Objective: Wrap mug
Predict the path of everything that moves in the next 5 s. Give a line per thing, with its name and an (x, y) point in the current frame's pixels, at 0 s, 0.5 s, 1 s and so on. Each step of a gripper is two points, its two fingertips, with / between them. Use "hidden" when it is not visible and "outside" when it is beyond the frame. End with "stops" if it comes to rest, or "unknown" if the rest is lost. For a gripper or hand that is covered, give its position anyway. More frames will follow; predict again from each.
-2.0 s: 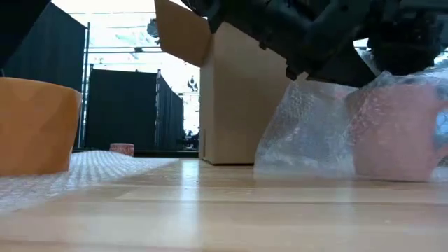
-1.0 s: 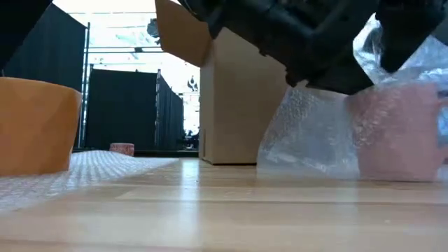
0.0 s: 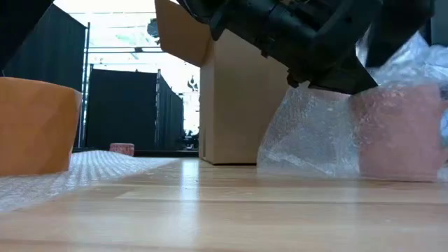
pink mug: (399, 132) (398, 130) (400, 131) (398, 131) (399, 131) (400, 131) (399, 132) (391, 132) (342, 132) (332, 133) (330, 133)
bubble wrap sheet: (364, 113) (357, 120) (357, 120) (357, 120) (357, 121) (356, 121) (354, 121) (349, 122) (330, 117) stops
left gripper: (372, 91)/(379, 85) (370, 91)/(377, 85) (379, 90)/(385, 83) (374, 90)/(380, 83) (376, 97)/(379, 86) (378, 104)/(379, 89) (379, 109)/(377, 91) (377, 110)/(372, 93) (324, 98)/(329, 91) (316, 104)/(322, 97) (323, 102)/(327, 94)
right gripper: (367, 67)/(376, 67) (379, 87)/(391, 87) (386, 90)/(398, 90) (384, 90)/(395, 90) (385, 92)/(396, 91) (386, 94)/(398, 93) (386, 96)/(398, 95) (383, 98)/(395, 97) (351, 73)/(361, 73) (340, 79)/(350, 78) (340, 78)/(349, 77)

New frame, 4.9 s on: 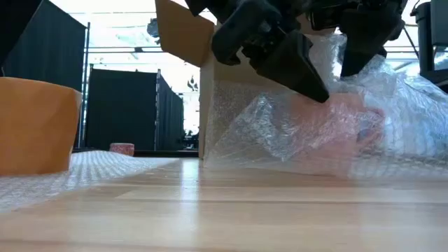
pink mug: (330, 133) (328, 133) (327, 133) (329, 134) (330, 134) (331, 134) (332, 134) (328, 131) (323, 131) (322, 132) (320, 133)
bubble wrap sheet: (332, 118) (332, 119) (332, 120) (337, 122) (340, 124) (341, 122) (342, 120) (336, 122) (328, 126) (323, 129) (322, 129)
left gripper: (324, 102)/(329, 94) (318, 106)/(321, 94) (311, 110)/(312, 94) (300, 122)/(305, 99) (298, 135)/(304, 100) (299, 137)/(305, 98) (301, 137)/(307, 97) (304, 150)/(308, 101) (298, 160)/(305, 105) (295, 160)/(302, 106) (297, 144)/(298, 98)
right gripper: (342, 76)/(351, 76) (335, 85)/(345, 84) (328, 93)/(339, 93) (329, 98)/(340, 98) (328, 99)/(340, 99) (323, 86)/(333, 86) (317, 69)/(326, 71) (324, 71)/(333, 71) (318, 75)/(326, 74) (319, 80)/(327, 80) (313, 87)/(322, 87)

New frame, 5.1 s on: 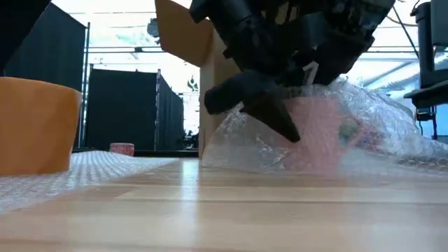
pink mug: (319, 134) (308, 132) (295, 133) (295, 132) (293, 129) (289, 129) (302, 126) (332, 121) (341, 119) (334, 123) (331, 126)
bubble wrap sheet: (321, 129) (316, 127) (302, 129) (299, 130) (296, 133) (292, 135) (306, 133) (323, 127) (326, 123) (326, 118) (323, 114)
left gripper: (298, 141)/(298, 96) (267, 129)/(276, 97) (247, 99)/(266, 85) (226, 66)/(239, 61) (220, 74)/(226, 71) (232, 114)/(238, 108) (248, 137)/(254, 131) (258, 132)/(264, 127) (249, 116)/(254, 111) (239, 107)/(245, 101) (240, 94)/(246, 88)
right gripper: (311, 88)/(321, 89) (312, 90)/(323, 90) (306, 94)/(317, 95) (300, 100)/(313, 101) (297, 106)/(311, 108) (296, 110)/(310, 111) (299, 101)/(313, 102) (321, 81)/(335, 81) (328, 71)/(342, 70) (319, 64)/(332, 63) (323, 61)/(335, 60)

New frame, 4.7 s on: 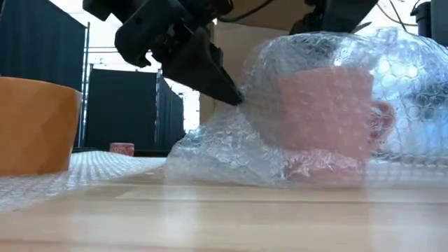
pink mug: (331, 126) (330, 126) (330, 127) (334, 125) (339, 123) (342, 122) (335, 124) (326, 126) (322, 126) (320, 125) (317, 125)
bubble wrap sheet: (326, 115) (322, 113) (318, 111) (321, 116) (324, 121) (326, 125) (328, 127) (327, 126) (326, 125) stops
left gripper: (237, 105)/(244, 99) (242, 87)/(248, 80) (246, 69)/(253, 62) (269, 59)/(275, 52) (291, 49)/(297, 43) (309, 45)/(314, 39) (305, 67)/(311, 61) (285, 83)/(291, 75) (279, 85)/(286, 76) stops
right gripper: (316, 59)/(328, 59) (328, 63)/(339, 62) (339, 66)/(351, 64) (336, 67)/(348, 66) (333, 69)/(346, 68) (329, 71)/(342, 71) (319, 75)/(333, 75) (302, 78)/(315, 78) (323, 61)/(331, 60) (347, 101)/(359, 102) (371, 141)/(386, 143)

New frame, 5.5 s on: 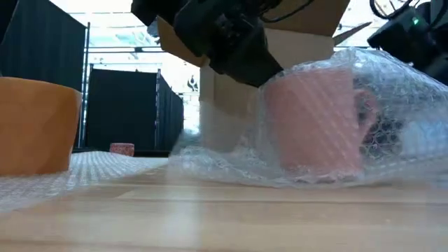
pink mug: (316, 125) (314, 125) (313, 125) (313, 126) (312, 125) (326, 123) (332, 122) (327, 123) stops
bubble wrap sheet: (321, 124) (318, 124) (315, 121) (316, 120) (317, 122) (307, 121) (299, 119) (296, 120) (295, 124) (301, 125) (309, 119)
left gripper: (277, 84)/(284, 74) (278, 84)/(286, 74) (278, 85)/(286, 75) (278, 87)/(286, 78) (276, 87)/(284, 78) (284, 70)/(291, 63) (291, 62)/(297, 56) (290, 66)/(297, 59) (280, 68)/(287, 61) (277, 77)/(285, 70) (249, 85)/(263, 78)
right gripper: (365, 154)/(381, 156) (335, 90)/(344, 94) (297, 55)/(304, 60) (299, 46)/(306, 50) (308, 61)/(316, 65) (328, 73)/(339, 77) (332, 74)/(344, 77) (324, 73)/(336, 76) (310, 73)/(323, 76) (299, 68)/(313, 74) (307, 53)/(320, 59)

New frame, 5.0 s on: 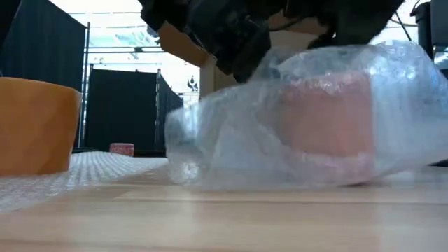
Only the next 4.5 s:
pink mug: (326, 125) (335, 131) (333, 132) (320, 128) (303, 124) (290, 124) (281, 124) stops
bubble wrap sheet: (309, 119) (331, 124) (327, 125) (309, 128) (273, 129) (231, 127) (206, 125) (218, 128) (234, 134) (234, 134)
left gripper: (249, 85)/(263, 78) (267, 111)/(277, 100) (267, 113)/(277, 102) (251, 105)/(263, 97) (246, 93)/(259, 87) (255, 84)/(269, 78) (270, 73)/(283, 67) (280, 58)/(289, 52) (242, 53)/(248, 49) (182, 87)/(189, 83)
right gripper: (307, 53)/(320, 59) (300, 46)/(309, 50) (330, 41)/(350, 50) (349, 80)/(358, 76) (344, 128)/(339, 110) (335, 159)/(326, 138) (329, 178)/(318, 155) stops

